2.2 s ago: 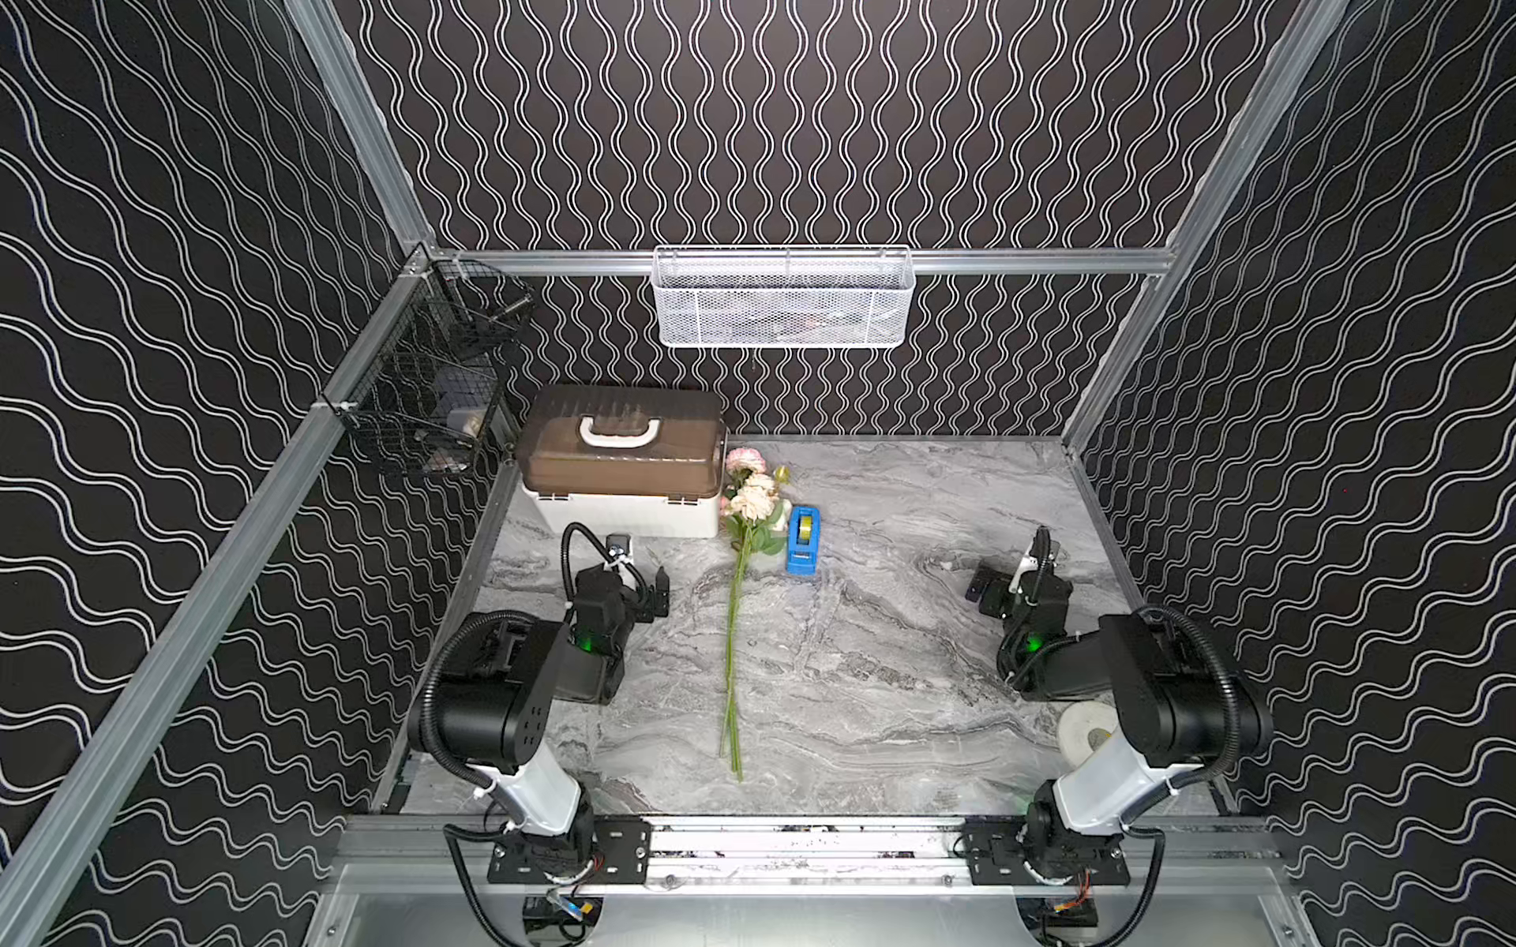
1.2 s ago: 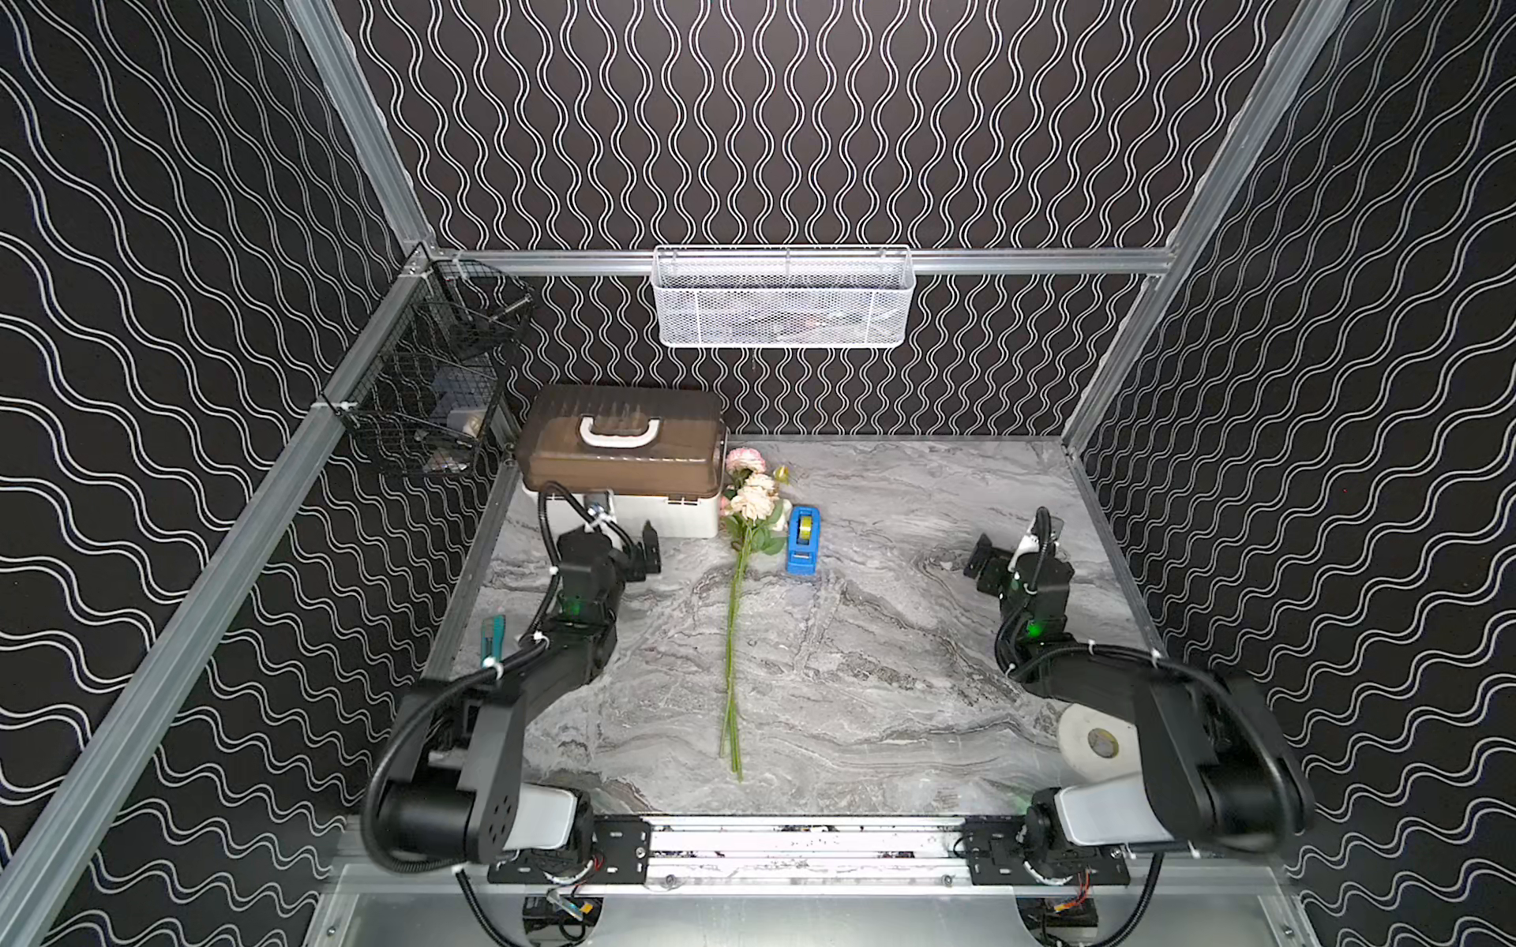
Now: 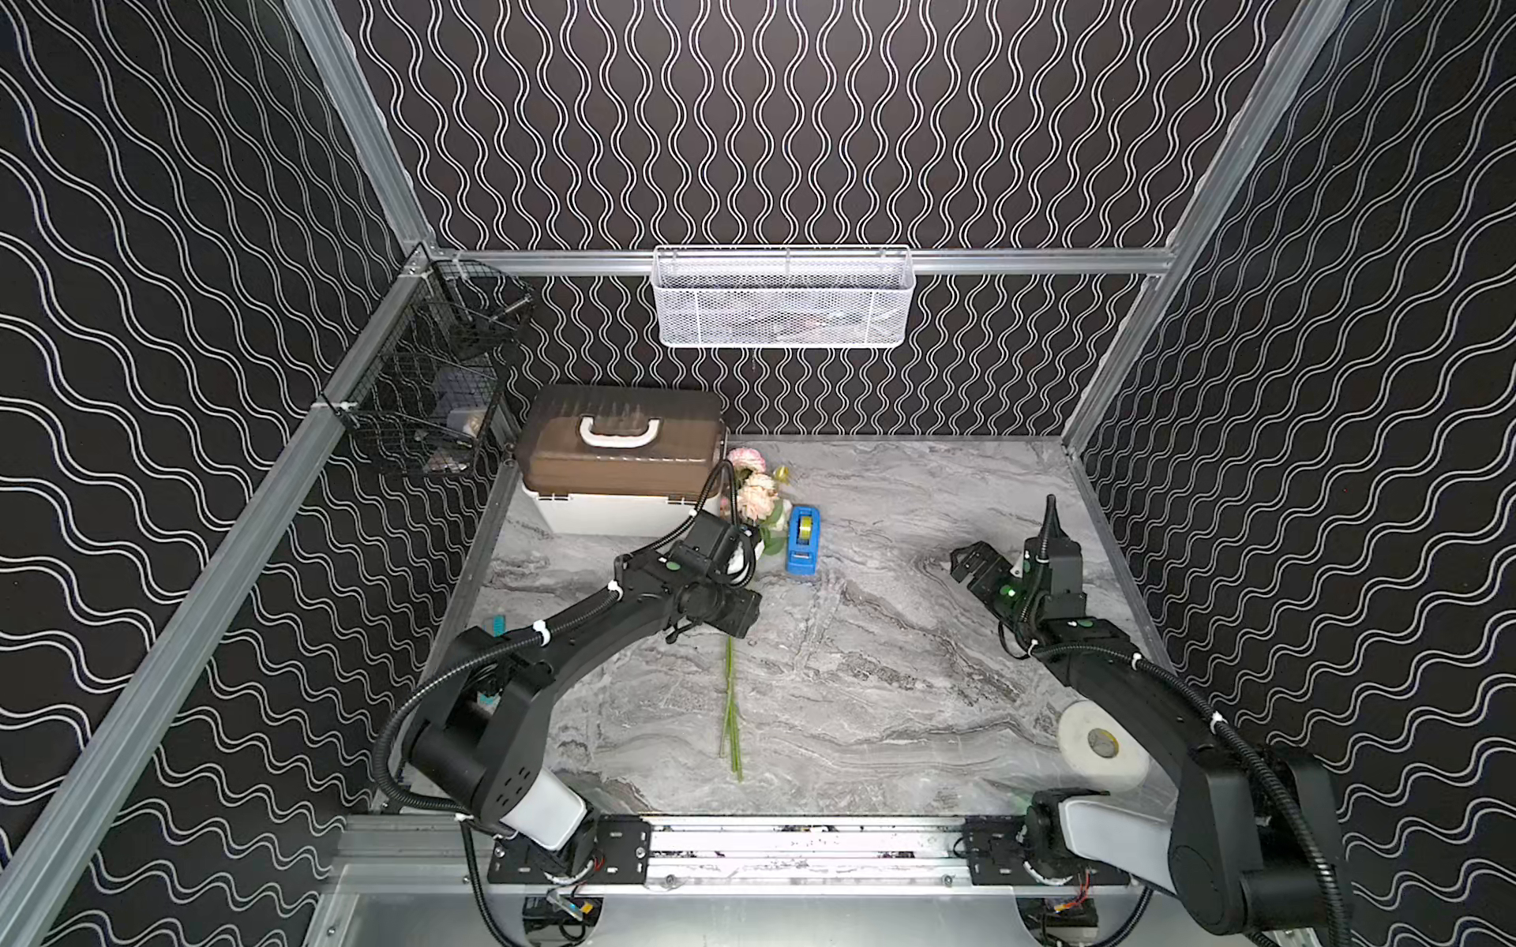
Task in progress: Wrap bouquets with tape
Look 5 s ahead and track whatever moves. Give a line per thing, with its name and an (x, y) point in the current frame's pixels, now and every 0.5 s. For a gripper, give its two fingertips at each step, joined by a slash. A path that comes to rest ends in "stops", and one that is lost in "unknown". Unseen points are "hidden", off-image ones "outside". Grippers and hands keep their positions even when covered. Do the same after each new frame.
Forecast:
pink flower bouquet: (746, 563) (747, 563) (749, 560) (753, 541) (785, 511) (849, 579) (863, 608) stops
robot's left gripper: (728, 603)/(756, 616) (725, 614)/(746, 625) (733, 613)/(744, 619) (723, 601)/(727, 602) (731, 565)/(733, 568) (770, 606)/(771, 609) (786, 606)/(786, 609) (771, 588)/(772, 605) (758, 553)/(774, 611) (748, 559)/(774, 616) (736, 561)/(763, 616)
robot's right gripper: (955, 554)/(994, 590) (949, 557)/(987, 594) (944, 558)/(981, 594) (948, 554)/(985, 590) (960, 554)/(998, 590) (1033, 570)/(1075, 620) (1036, 574)/(1078, 624) (981, 558)/(1024, 596) (917, 504)/(946, 528) (819, 535)/(831, 546) (809, 542)/(817, 552)

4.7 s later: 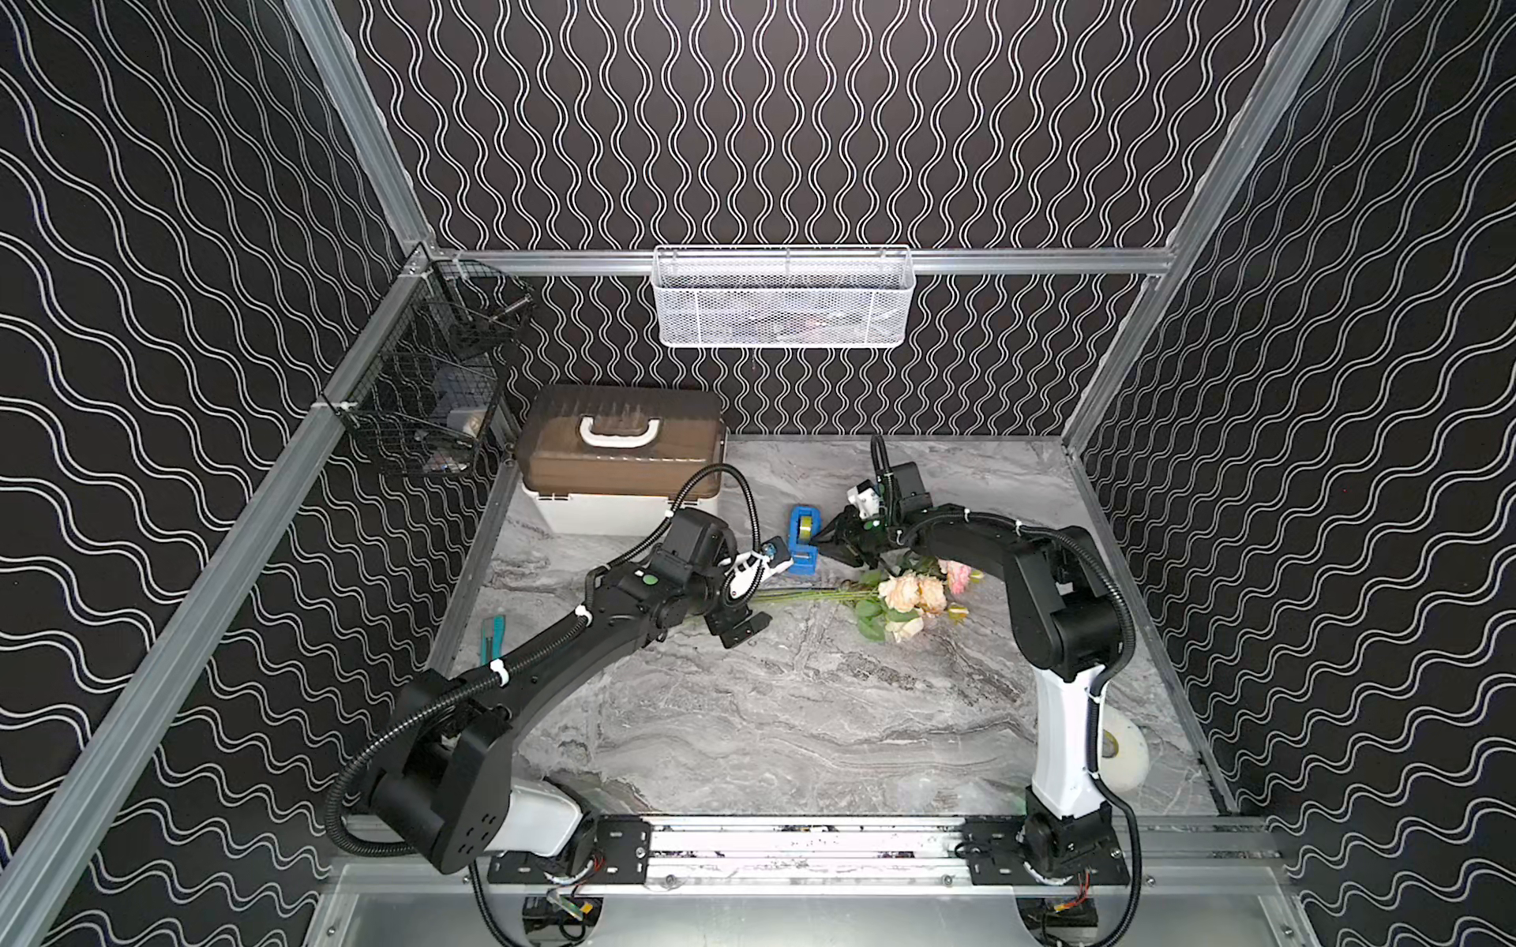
robot's right gripper: (811, 541)/(819, 550) (811, 545)/(816, 551) (814, 542)/(819, 549) (809, 543)/(815, 551) (801, 540)/(806, 548) (799, 541)/(802, 545) (800, 540)/(801, 541) (804, 533)/(805, 534) (804, 557)/(805, 558) (813, 579)/(815, 580) (810, 545)/(819, 554)

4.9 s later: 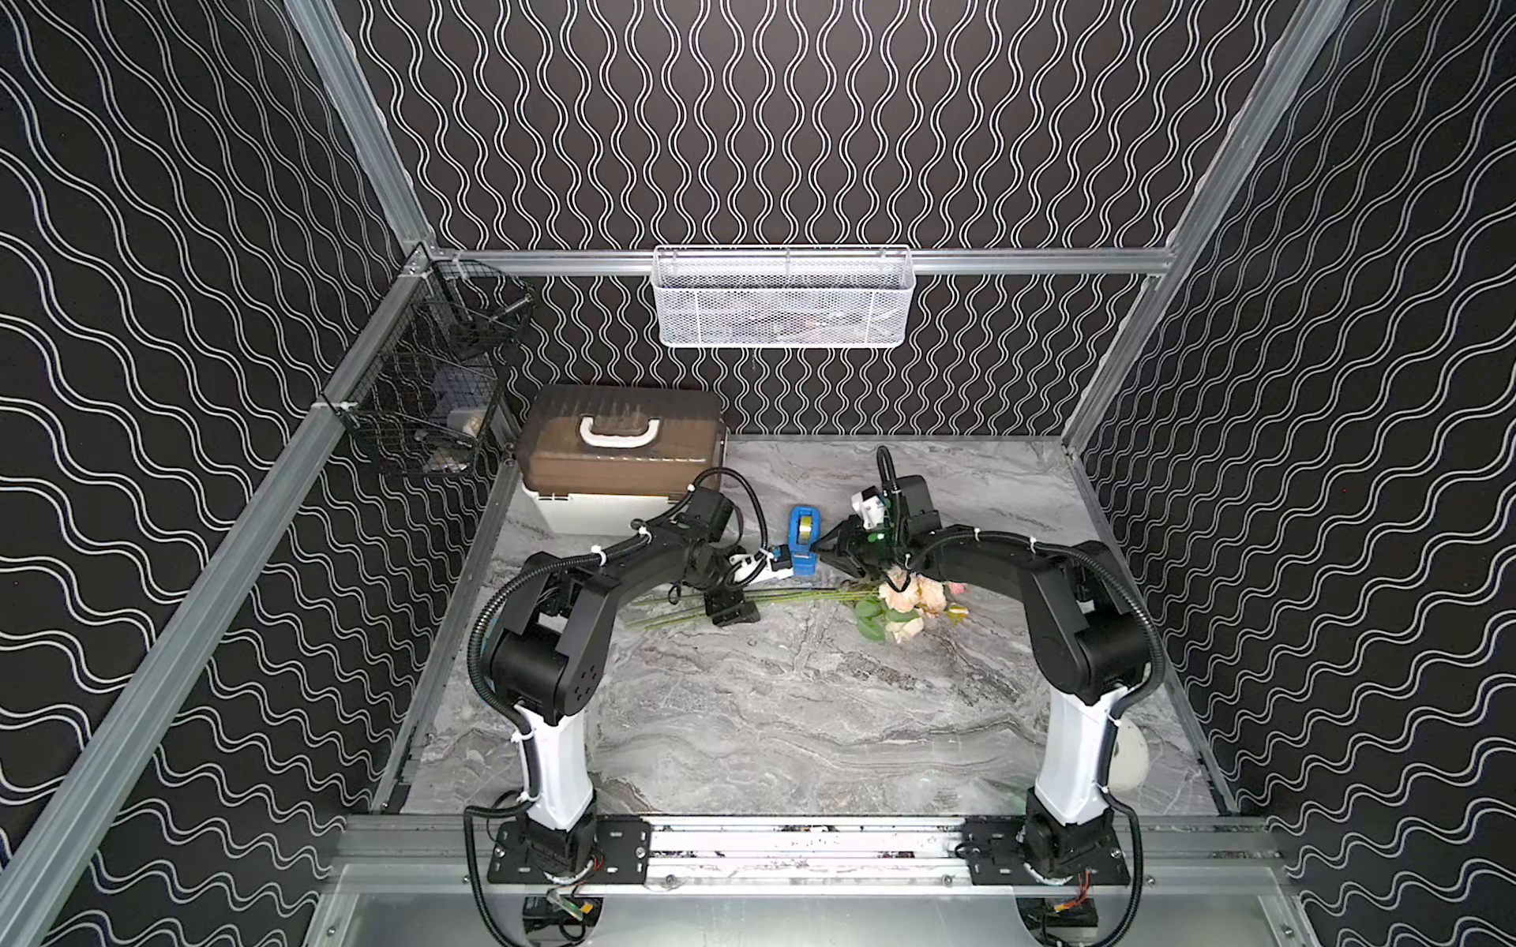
robot's right gripper: (812, 547)/(821, 556) (811, 544)/(816, 551) (808, 539)/(814, 546) (802, 536)/(807, 543) (796, 539)/(800, 545) (799, 540)/(802, 544) (798, 541)/(799, 543) (797, 537)/(797, 538) (797, 534)/(797, 535) (798, 542)/(799, 543) (796, 556)/(797, 556)

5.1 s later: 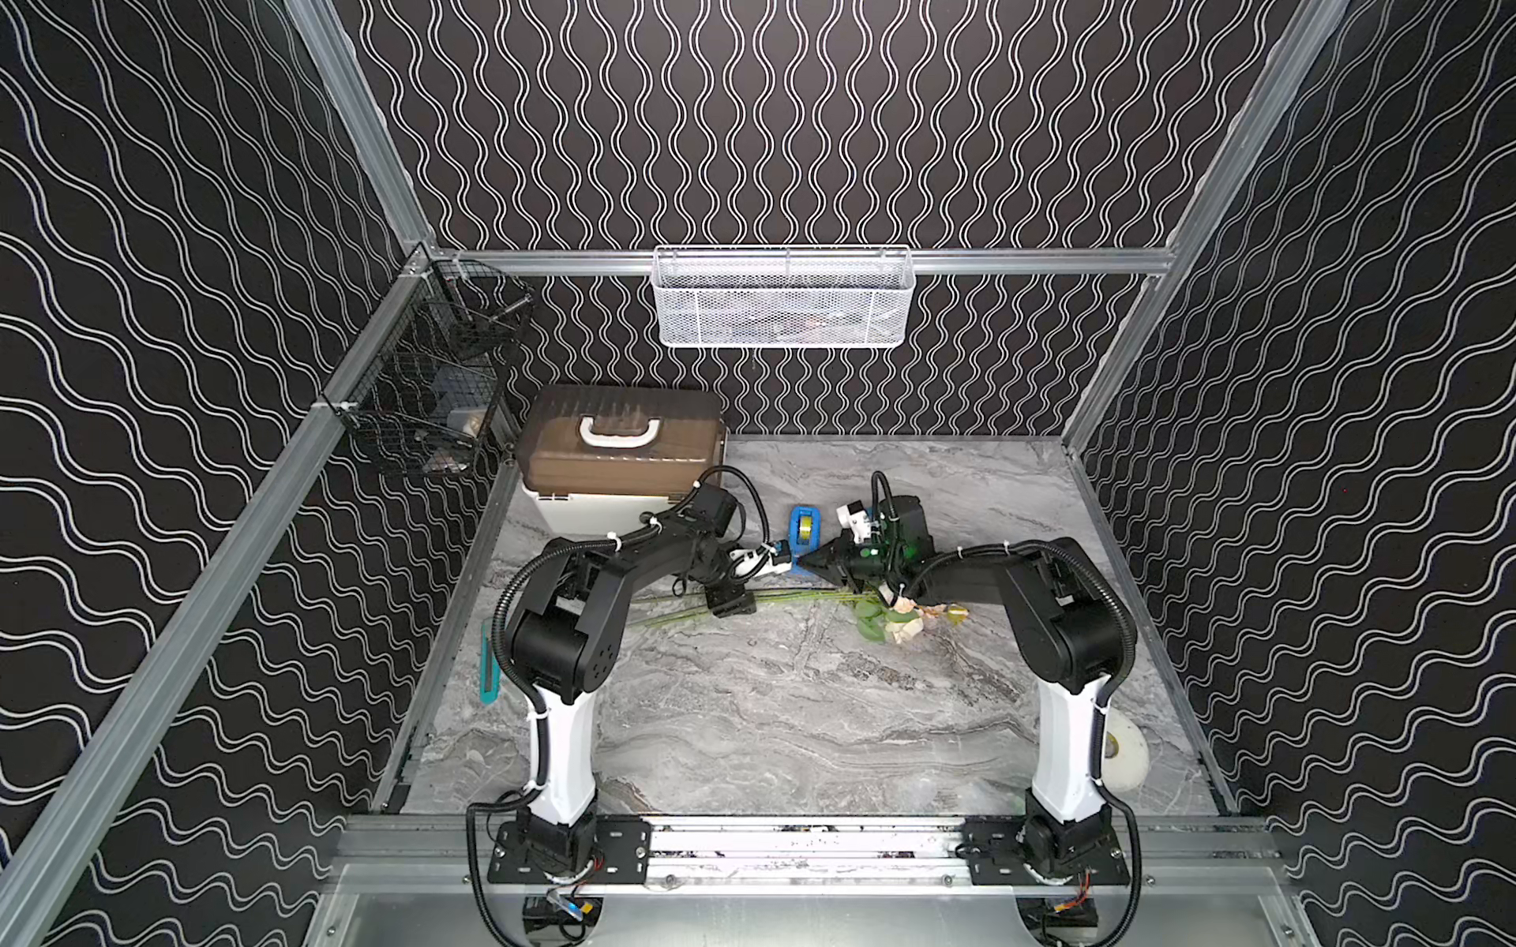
pink flower bouquet: (855, 599) (845, 567) stops
robot's right gripper: (798, 562)/(798, 562) (803, 572)/(803, 572) (802, 588)/(803, 588) (806, 603)/(807, 604) (807, 598)/(816, 605) (839, 597)/(863, 600) (821, 614)/(831, 587) (812, 604)/(812, 582) (808, 594)/(807, 575) (810, 593)/(808, 575) (808, 578)/(807, 574)

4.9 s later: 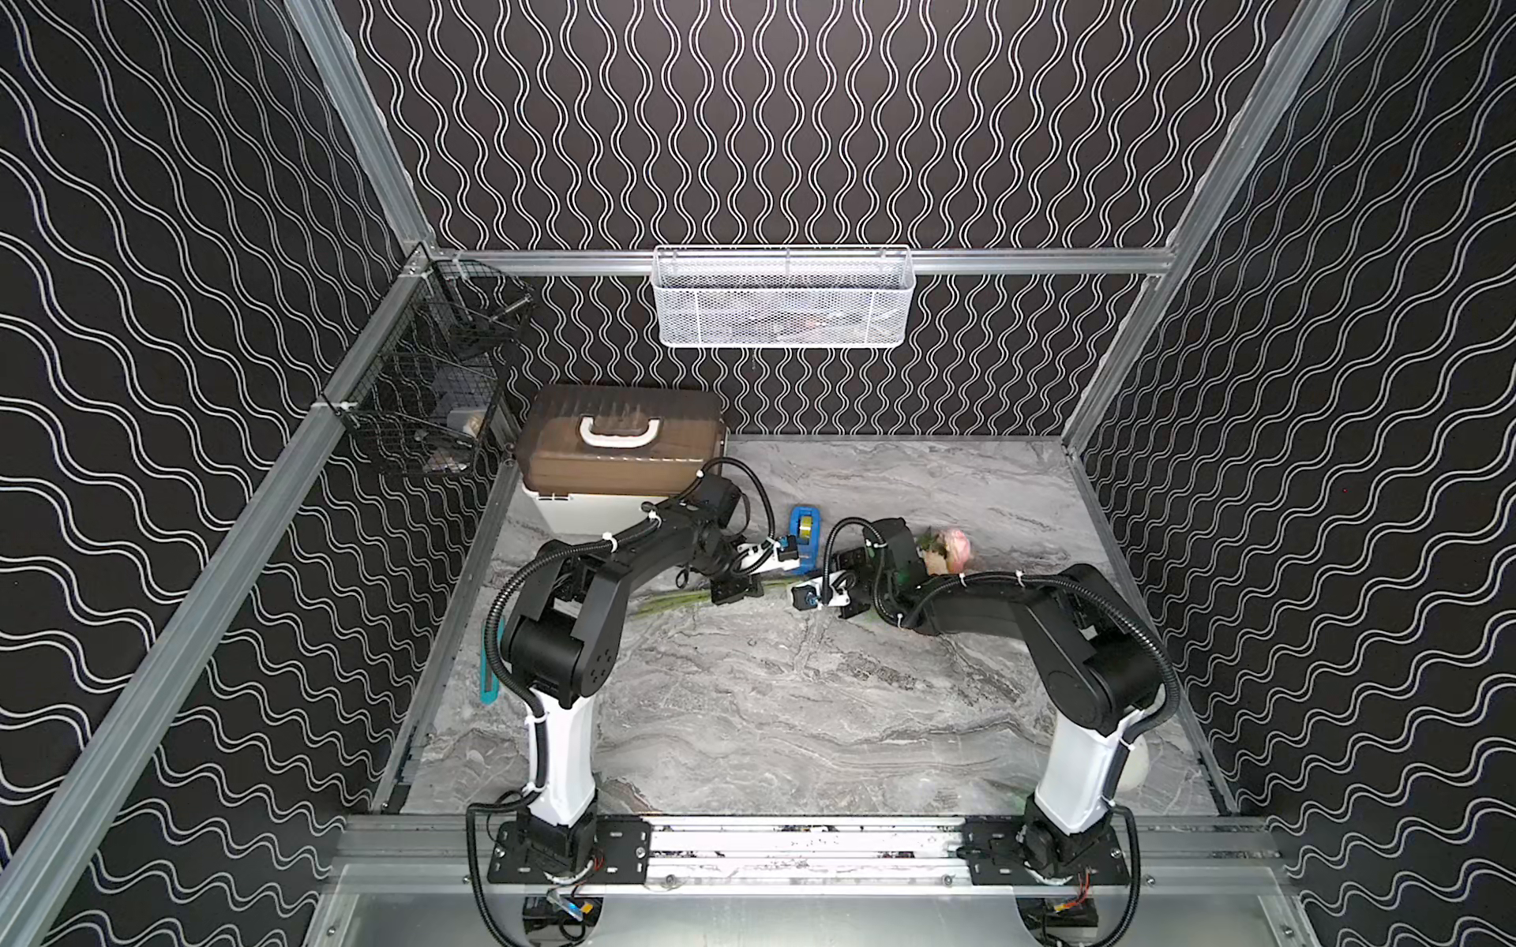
robot's left gripper: (760, 590)/(761, 594) (761, 577)/(765, 603) (764, 596)/(765, 601) (768, 590)/(768, 593) (761, 578)/(762, 581) (760, 563)/(760, 566) (761, 550)/(762, 554) (763, 544)/(763, 546) (763, 545)/(763, 548) (758, 522)/(768, 559) (742, 524)/(750, 569)
robot's right gripper: (808, 578)/(807, 575) (807, 583)/(806, 579) (803, 579)/(802, 576) (817, 598)/(817, 571) (834, 546)/(839, 521) (826, 559)/(829, 539) (811, 567)/(813, 549) (803, 569)/(804, 553) (801, 568)/(802, 560) stops

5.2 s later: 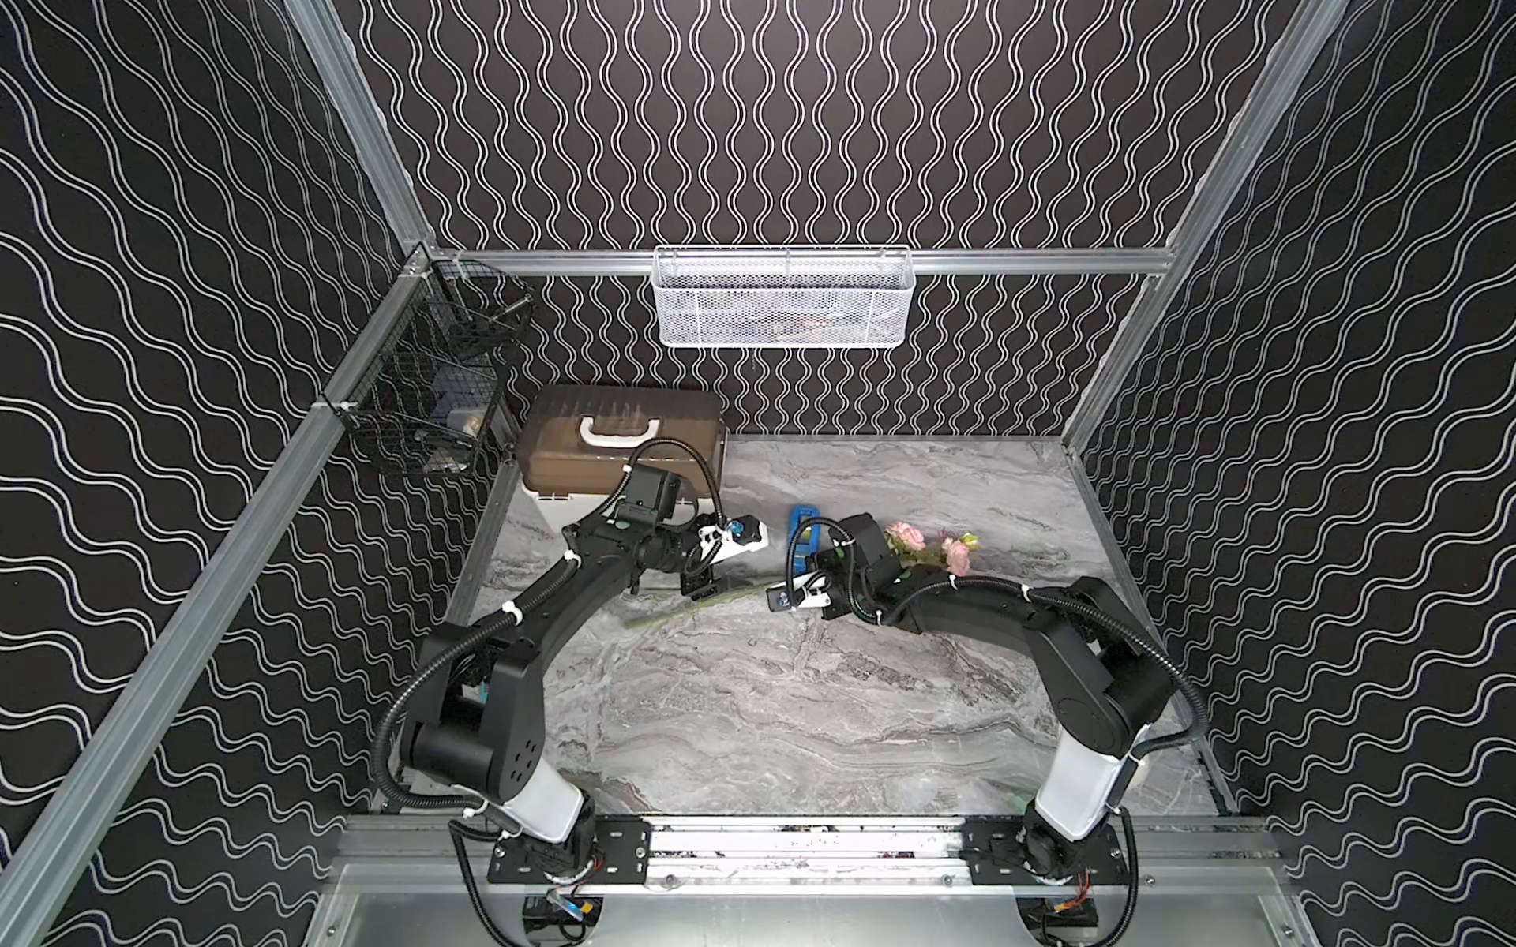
robot's left gripper: (745, 543)/(749, 584) (754, 557)/(758, 597) (760, 573)/(761, 597) (761, 580)/(761, 584) (760, 582)/(760, 586) (766, 579)/(766, 583) (771, 568)/(771, 572) (774, 566)/(774, 570) (779, 555)/(779, 569) (753, 518)/(764, 565) (740, 523)/(749, 573)
robot's right gripper: (800, 578)/(799, 575) (793, 562)/(792, 559) (786, 564)/(786, 562) (797, 582)/(795, 563) (832, 570)/(834, 546) (812, 579)/(813, 558) (804, 586)/(804, 566) (805, 579)/(806, 559) (809, 571)/(809, 566) (813, 573)/(813, 568) (810, 590)/(810, 586)

